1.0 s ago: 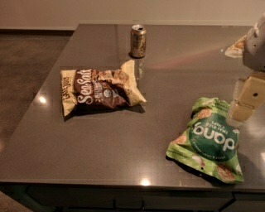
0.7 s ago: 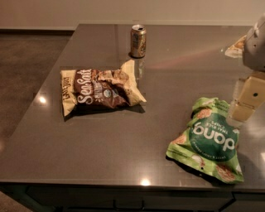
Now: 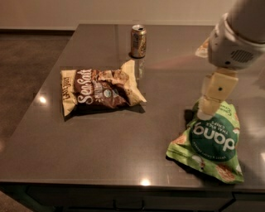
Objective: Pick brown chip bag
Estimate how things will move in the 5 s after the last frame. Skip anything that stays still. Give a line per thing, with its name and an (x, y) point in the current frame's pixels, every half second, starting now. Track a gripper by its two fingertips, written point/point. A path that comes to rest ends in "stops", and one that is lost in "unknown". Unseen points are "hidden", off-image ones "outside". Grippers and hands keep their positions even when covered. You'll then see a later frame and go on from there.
brown chip bag: (101, 89) (101, 89) (101, 89) (101, 89) (101, 88) (99, 89) (95, 90) (92, 91) (95, 87) (95, 77) (95, 67)
robot gripper: (203, 117)/(197, 53) (178, 113)/(170, 53) (158, 108)/(152, 54) (142, 105)/(138, 56) (129, 104)/(127, 61) (118, 103)/(117, 66) (112, 104)/(112, 75) (109, 101)/(110, 85) (110, 94)/(111, 85) (112, 83)/(113, 75) (114, 72)/(114, 65)

